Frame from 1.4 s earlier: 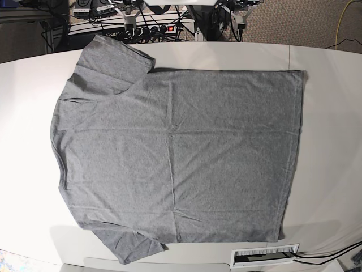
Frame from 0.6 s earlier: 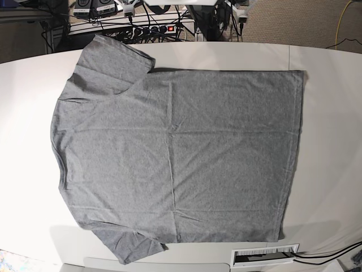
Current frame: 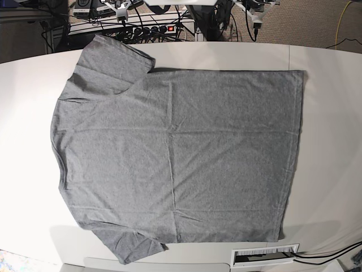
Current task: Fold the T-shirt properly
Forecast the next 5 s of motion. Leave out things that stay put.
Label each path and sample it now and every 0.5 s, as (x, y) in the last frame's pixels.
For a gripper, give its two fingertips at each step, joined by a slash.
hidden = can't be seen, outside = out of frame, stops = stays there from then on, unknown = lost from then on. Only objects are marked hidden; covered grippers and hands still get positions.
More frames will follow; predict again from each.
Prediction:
robot's left gripper: (247, 9)/(247, 9) outside outside outside (276, 26)/(276, 26) (275, 57)/(275, 56) (295, 75)/(292, 67) (294, 81)/(291, 73) (290, 69)/(290, 60) (290, 79)/(288, 69) (298, 81)/(298, 80)
robot's right gripper: outside outside outside (60, 10)/(59, 11) (58, 34)/(57, 35) (58, 39)/(56, 42) (58, 39)/(54, 46) (55, 41)/(51, 48) stops

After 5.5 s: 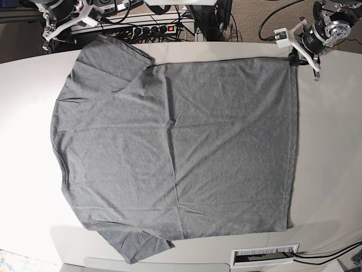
grey T-shirt: (170, 146) (170, 145) (170, 145) (170, 145) (170, 145) (170, 145) (169, 143) (168, 136) (169, 127) (168, 130) (167, 151)
robot's left gripper: (288, 62)/(288, 61) (284, 61)/(283, 60) (284, 61)/(283, 60) (284, 61)/(283, 60) (284, 61)/(283, 60) (283, 61)/(283, 60) (283, 61)/(283, 60) (285, 53)/(285, 52) (295, 45)/(295, 44) (297, 67)/(297, 67) (290, 116)/(289, 115)
robot's right gripper: (75, 24)/(66, 40) (82, 30)/(73, 45) (86, 39)/(78, 54) (86, 42)/(80, 54) (82, 45)/(82, 45) (89, 40)/(80, 55) (82, 45)/(81, 47) (81, 32)/(80, 33) (50, 42)/(49, 43) (53, 63)/(52, 64) (47, 98)/(46, 99)

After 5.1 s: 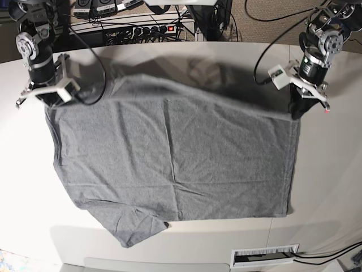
grey T-shirt: (166, 156) (166, 160) (166, 163) (166, 166) (167, 167) (167, 167) (169, 168) (168, 165) (168, 163) (169, 161) (170, 160)
robot's left gripper: (292, 120)/(292, 119) (296, 133)/(296, 132) (303, 154)/(302, 154) (295, 156)/(294, 155) (301, 154)/(295, 149) (263, 135)/(263, 135) (271, 132)/(271, 132) (284, 126)/(284, 125) (287, 112)/(286, 112) (278, 115)/(277, 115) (264, 129)/(264, 129)
robot's right gripper: (44, 103)/(43, 104) (41, 127)/(40, 128) (36, 146)/(35, 147) (36, 150)/(35, 151) (43, 144)/(32, 148) (64, 130)/(63, 131) (71, 119)/(71, 120) (57, 123)/(56, 123) (53, 119)/(53, 119) (66, 134)/(66, 134) (89, 127)/(89, 128)

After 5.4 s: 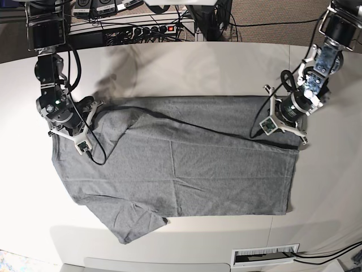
grey T-shirt: (170, 158) (173, 142) (175, 126) (177, 120) (184, 113) (194, 111) stops
robot's left gripper: (265, 127)/(265, 127) (276, 104)/(275, 104) (277, 80)/(277, 79) (279, 66)/(279, 65) (292, 75)/(292, 74) (290, 94)/(289, 93) (305, 148)/(305, 147) (322, 184)/(314, 180) (324, 177)/(315, 173) (310, 178)/(304, 175) (301, 176)/(300, 176)
robot's right gripper: (88, 120)/(88, 120) (91, 106)/(91, 107) (87, 82)/(87, 82) (82, 79)/(82, 79) (74, 83)/(74, 83) (63, 105)/(63, 105) (83, 122)/(83, 122) (85, 122)/(79, 124) (85, 122)/(79, 124) (85, 121)/(79, 124) (80, 145)/(74, 148)

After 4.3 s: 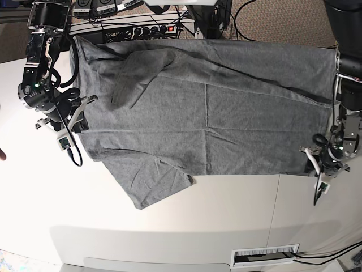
grey T-shirt: (194, 111) (194, 111) (195, 111) (195, 112) (196, 112) (196, 112) (197, 112) (195, 107) (194, 103) stops
robot's left gripper: (316, 178)/(307, 174) (306, 174)/(306, 174) (304, 185)/(303, 185) (314, 188)/(313, 187) (322, 186)/(322, 186) (321, 187)/(321, 187) (340, 184)/(340, 183) (361, 174)/(361, 174) outside (320, 170)/(312, 164) (313, 165)/(305, 160)
robot's right gripper: (85, 122)/(79, 124) (83, 129)/(77, 131) (88, 159)/(77, 162) (101, 160)/(91, 164) (99, 155)/(93, 158) (93, 154)/(93, 154) (88, 167)/(87, 167) (82, 134)/(82, 134) (72, 126)/(72, 126) (77, 129)/(76, 129) (77, 129)/(76, 129)

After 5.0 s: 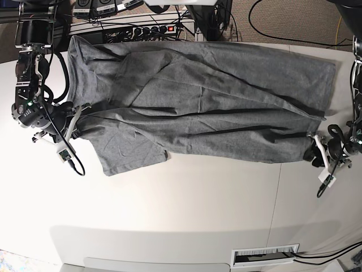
grey T-shirt: (193, 100) (193, 100) (193, 100) (193, 101) (195, 102) (195, 98) (193, 89) (192, 86) stops
robot's left gripper: (313, 167)/(305, 161) (311, 163)/(303, 159) (297, 158)/(289, 153) (297, 166)/(296, 166) (313, 169)/(313, 168) (341, 157)/(341, 157) (336, 115)/(336, 115) (331, 95)/(330, 94) (311, 87)/(308, 86) (319, 84)/(315, 83) (324, 89)/(321, 88)
robot's right gripper: (77, 129)/(76, 129) (77, 129)/(76, 129) (77, 129)/(76, 129) (77, 129)/(76, 129) (78, 128)/(77, 128) (72, 125)/(71, 125) (55, 114)/(55, 114) (56, 114)/(56, 114) (47, 103)/(47, 104) (66, 107)/(66, 107) (89, 100)/(89, 101)

